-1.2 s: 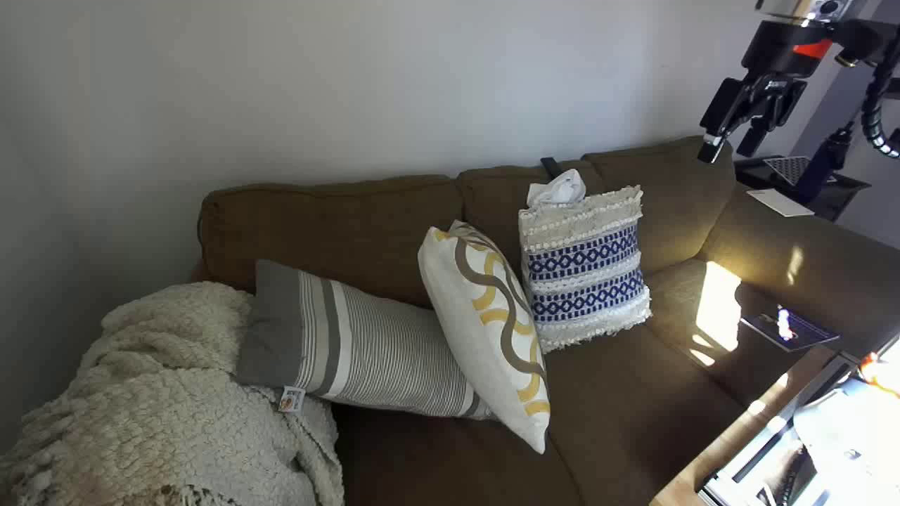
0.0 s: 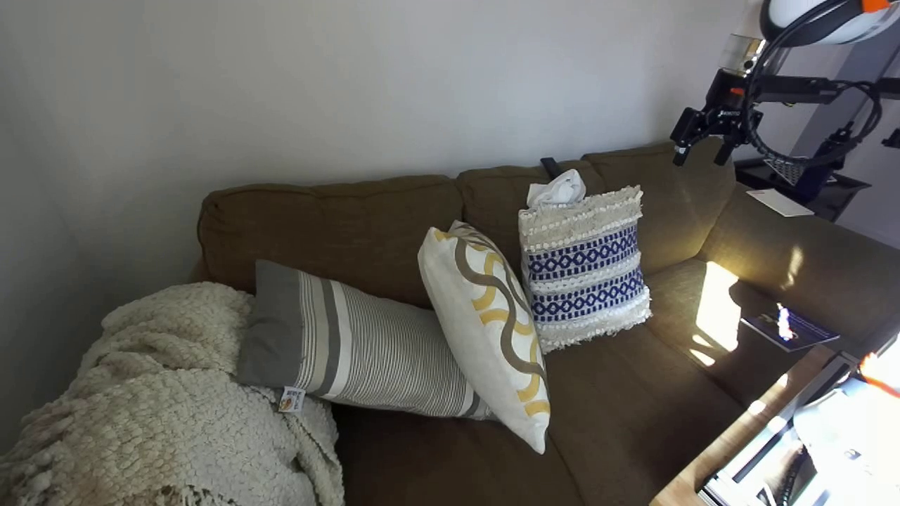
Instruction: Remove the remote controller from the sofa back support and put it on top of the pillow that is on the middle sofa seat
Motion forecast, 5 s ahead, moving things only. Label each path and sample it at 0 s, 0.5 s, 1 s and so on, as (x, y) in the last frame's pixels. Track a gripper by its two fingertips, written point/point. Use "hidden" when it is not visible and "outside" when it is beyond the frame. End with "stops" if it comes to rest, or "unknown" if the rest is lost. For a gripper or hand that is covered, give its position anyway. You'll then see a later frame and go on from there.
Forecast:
gripper: (717, 163)/(679, 164) (696, 126)/(660, 132) (689, 124)/(653, 129) (665, 125)/(632, 125) (632, 141)/(609, 144) (627, 140)/(606, 146) (605, 142)/(582, 146) (577, 165)/(556, 169) (573, 175)/(553, 178) (565, 180)/(552, 182) (566, 163)/(555, 165)

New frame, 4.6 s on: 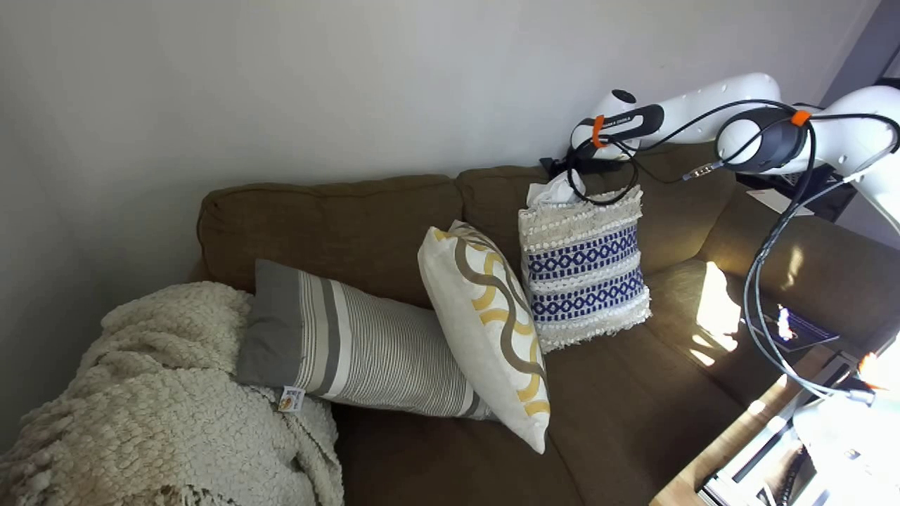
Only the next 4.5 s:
black remote controller: (553, 170) (562, 152) (584, 150) (609, 180) (629, 199) (632, 194) (621, 197) (610, 199) stops
gripper: (564, 179)/(553, 181) (570, 156)/(558, 158) (592, 154)/(582, 157) (625, 180)/(613, 182) (630, 202)/(616, 202) (635, 195)/(620, 194) (623, 193)/(609, 192) (611, 201)/(597, 201) (611, 206)/(597, 206) (622, 194)/(597, 194)

